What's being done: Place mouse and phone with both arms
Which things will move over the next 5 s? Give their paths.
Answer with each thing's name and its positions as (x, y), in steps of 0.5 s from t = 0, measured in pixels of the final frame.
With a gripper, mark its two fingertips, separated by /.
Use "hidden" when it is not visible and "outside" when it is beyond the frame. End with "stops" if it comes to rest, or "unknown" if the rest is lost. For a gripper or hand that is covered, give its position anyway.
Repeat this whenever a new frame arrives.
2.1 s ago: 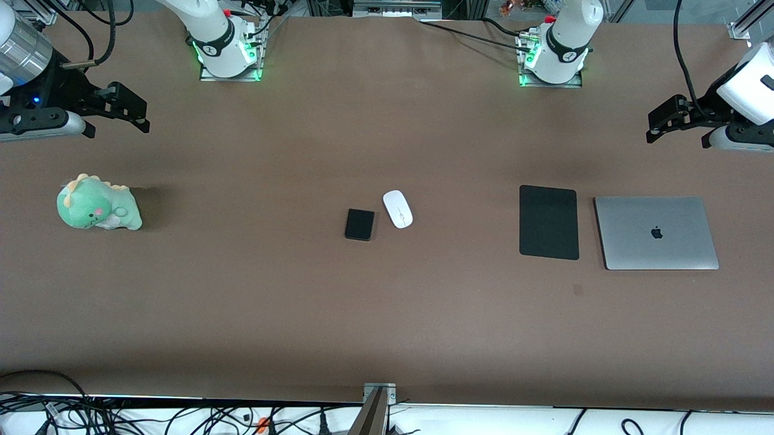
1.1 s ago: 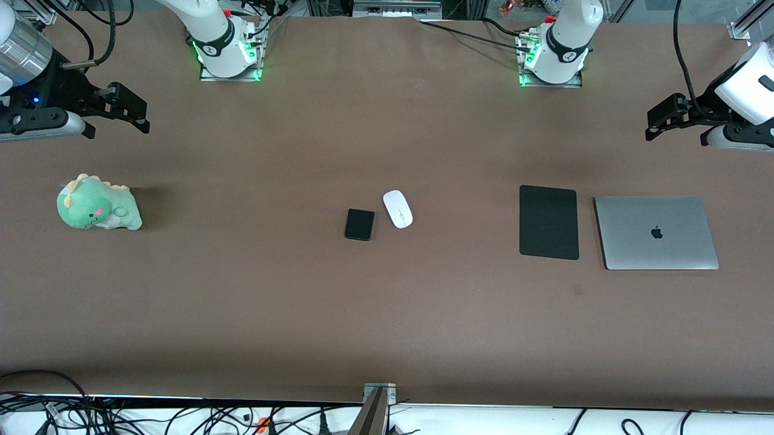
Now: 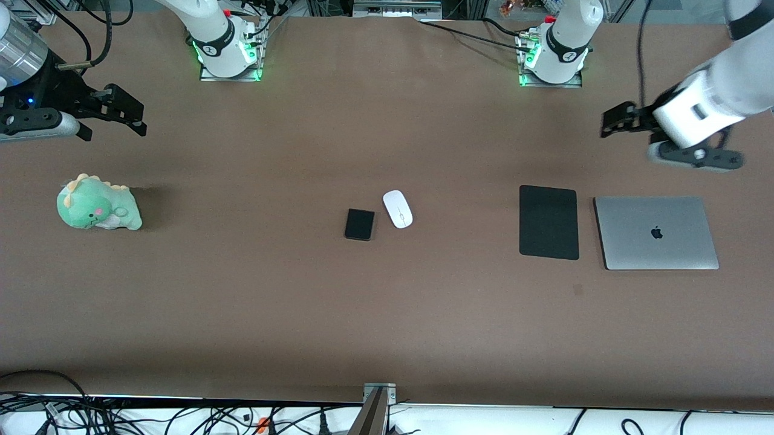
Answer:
white computer mouse: (398, 208) (398, 208) hidden hidden hidden hidden hidden (518, 208) (534, 214) (549, 221) (550, 221)
robot's left gripper: (605, 133)/(650, 140) (487, 181)/(527, 183) (420, 203)/(454, 199) (386, 211)/(416, 203) (384, 211)/(412, 203) (386, 211)/(405, 206) (421, 212)/(441, 205) (532, 217)/(556, 216) (547, 222)/(568, 225) (540, 218)/(567, 223) (570, 204)/(608, 209)
robot's right gripper: (93, 137)/(143, 132) (93, 137)/(143, 132) (93, 137)/(143, 132) (94, 137)/(144, 132) (94, 137)/(144, 132) (94, 137)/(144, 132) (82, 132)/(133, 127) (126, 155)/(173, 150) (233, 198)/(273, 198) (306, 224)/(339, 232) (345, 226)/(374, 235)

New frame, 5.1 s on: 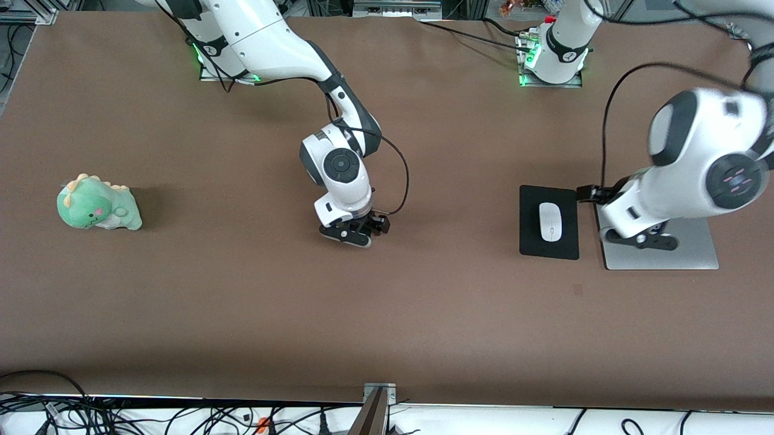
small black phone: (359, 225) (359, 225) (359, 225) (359, 225) (357, 225) (316, 238) (257, 251) (220, 254) stops
robot's left gripper: (584, 196)/(625, 201) (626, 136)/(675, 142) (638, 138)/(687, 144) (658, 147)/(710, 151) (659, 147)/(712, 151) (659, 147)/(712, 151) (660, 147)/(712, 150) (658, 148)/(710, 149) (651, 147)/(703, 150) stops
robot's right gripper: (348, 224)/(377, 233) (347, 224)/(376, 231) (340, 223)/(371, 229) (342, 223)/(372, 228) (345, 225)/(369, 229) (307, 239)/(334, 238) (224, 258)/(251, 254) (204, 256)/(231, 255) (195, 262)/(228, 262) (159, 227)/(198, 227) (109, 162)/(154, 161)

